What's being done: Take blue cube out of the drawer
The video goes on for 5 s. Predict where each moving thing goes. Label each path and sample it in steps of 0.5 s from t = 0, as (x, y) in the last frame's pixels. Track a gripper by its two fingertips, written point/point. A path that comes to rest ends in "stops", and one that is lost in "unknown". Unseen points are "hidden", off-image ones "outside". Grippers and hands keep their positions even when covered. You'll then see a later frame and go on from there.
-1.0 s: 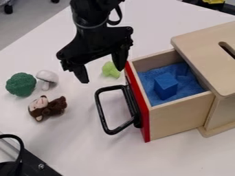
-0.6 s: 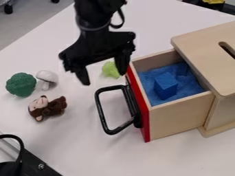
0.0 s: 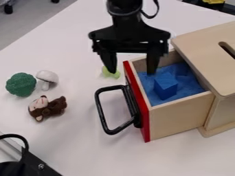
blue cube: (166, 86) (166, 86) (166, 86) (166, 86) (160, 81) (149, 65) (117, 30) (96, 24) (88, 35) (81, 46) (76, 53)
black robot gripper: (113, 72)/(151, 74) (131, 78)/(164, 89) (144, 83)/(173, 98) (151, 85)/(178, 99) (149, 82)/(168, 93) (138, 68)/(160, 77) (106, 35)/(129, 40) (85, 30)/(107, 32) (77, 40)/(99, 42) (70, 51)/(91, 52) (65, 57)/(86, 58)

